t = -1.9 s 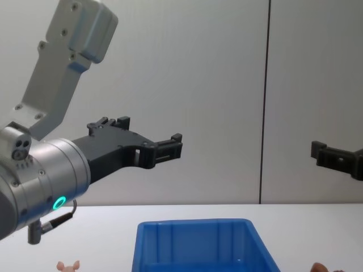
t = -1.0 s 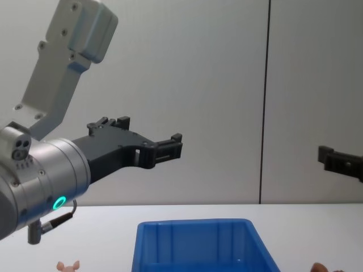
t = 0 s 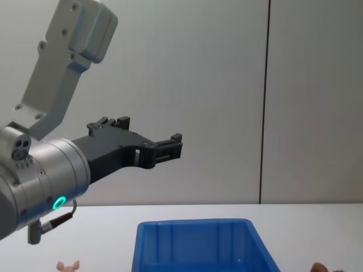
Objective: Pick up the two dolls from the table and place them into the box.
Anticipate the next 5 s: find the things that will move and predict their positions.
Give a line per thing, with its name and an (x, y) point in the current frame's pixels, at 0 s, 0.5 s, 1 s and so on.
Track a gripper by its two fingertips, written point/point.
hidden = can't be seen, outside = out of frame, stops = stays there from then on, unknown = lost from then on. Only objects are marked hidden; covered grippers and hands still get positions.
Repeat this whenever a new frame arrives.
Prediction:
blue toy figure: hidden hidden hidden hidden hidden hidden (248, 204) (234, 235) (222, 261) stops
right gripper: outside outside outside outside outside outside (239, 216)/(263, 201) (235, 221)/(266, 201) (243, 226)/(279, 204) (296, 238)/(328, 217) (351, 259)/(357, 238)

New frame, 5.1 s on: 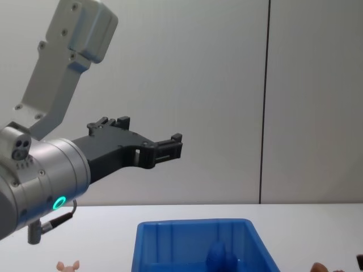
brown toy lion: (329, 271) (329, 271) (323, 271) (295, 225) (245, 186) hidden hidden hidden hidden hidden hidden
left gripper: (124, 122)/(177, 139) (124, 122)/(177, 139) (124, 122)/(177, 139) (124, 122)/(177, 139) (124, 122)/(177, 139) (124, 122)/(177, 139) (124, 122)/(177, 139) (123, 123)/(176, 141) (99, 148)/(153, 167) (70, 195)/(126, 213) (41, 245)/(99, 262)
right gripper: (362, 263)/(362, 243) outside (333, 271)/(347, 271) (305, 229)/(320, 221) (256, 190)/(272, 180) (212, 213)/(241, 194) (233, 212)/(271, 191) (278, 220)/(315, 199) (298, 223)/(334, 202) (303, 223)/(339, 203) (306, 224)/(342, 203)

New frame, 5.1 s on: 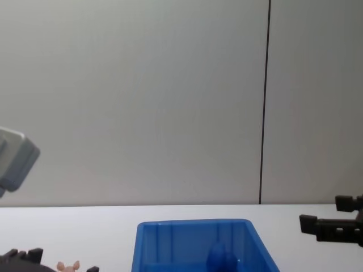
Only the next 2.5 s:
pink toy pig: (67, 271) (72, 271) (76, 271) (99, 270) (134, 269) (169, 268)
left gripper: (36, 255)/(94, 271) (45, 262)/(89, 271) (55, 269)/(84, 271) (76, 251)/(102, 254) (106, 217)/(137, 225) (135, 183)/(172, 196)

